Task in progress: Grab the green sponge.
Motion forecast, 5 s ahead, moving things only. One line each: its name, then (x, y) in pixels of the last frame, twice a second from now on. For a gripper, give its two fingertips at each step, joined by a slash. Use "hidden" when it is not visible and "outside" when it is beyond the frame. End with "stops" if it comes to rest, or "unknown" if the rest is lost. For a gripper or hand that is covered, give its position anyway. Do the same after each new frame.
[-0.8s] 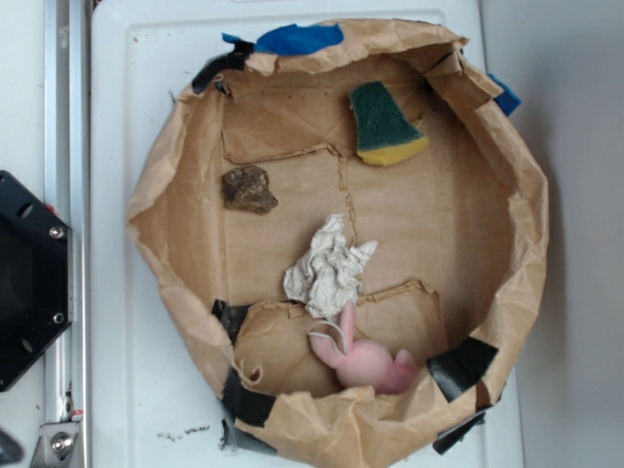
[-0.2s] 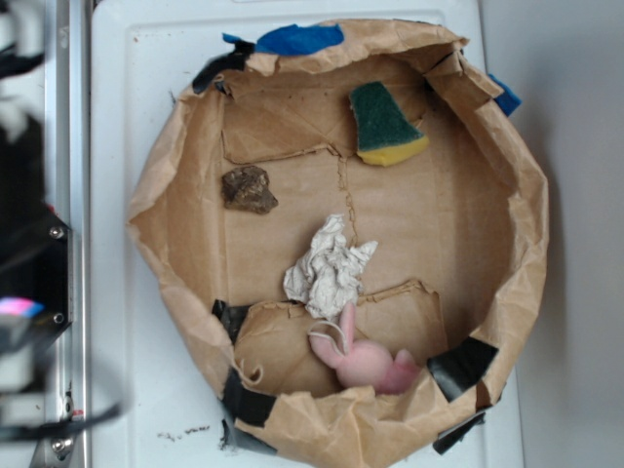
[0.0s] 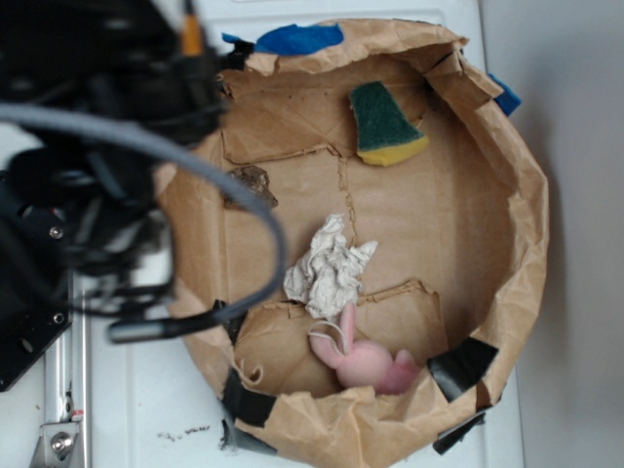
robot's right gripper: (149, 123)/(154, 262) (242, 109)/(232, 236) (264, 116)/(249, 239) (348, 152)/(318, 251) (363, 161)/(322, 252) (321, 172)/(259, 250) (359, 102)/(301, 169) (372, 74)/(312, 141) (372, 73)/(312, 140) (393, 115)/(327, 173) (407, 122)/(336, 175)

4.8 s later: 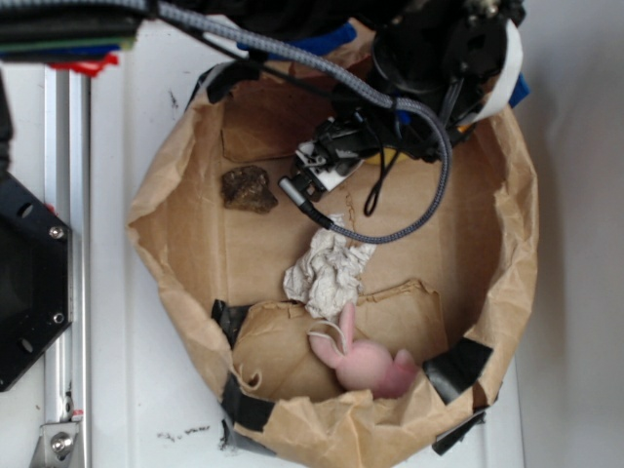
green and yellow sponge: (385, 125) (385, 125) (385, 125) (385, 125) hidden hidden hidden hidden hidden (344, 148) (322, 105)
robot's right gripper: (403, 122)/(334, 178) (419, 111)/(343, 161) (422, 105)/(344, 152) (424, 115)/(348, 160) (422, 145)/(352, 179) (425, 143)/(355, 177) (422, 140)/(361, 168) (413, 138)/(363, 160) (386, 191)/(328, 224) (397, 158)/(349, 222) (346, 85)/(341, 171)

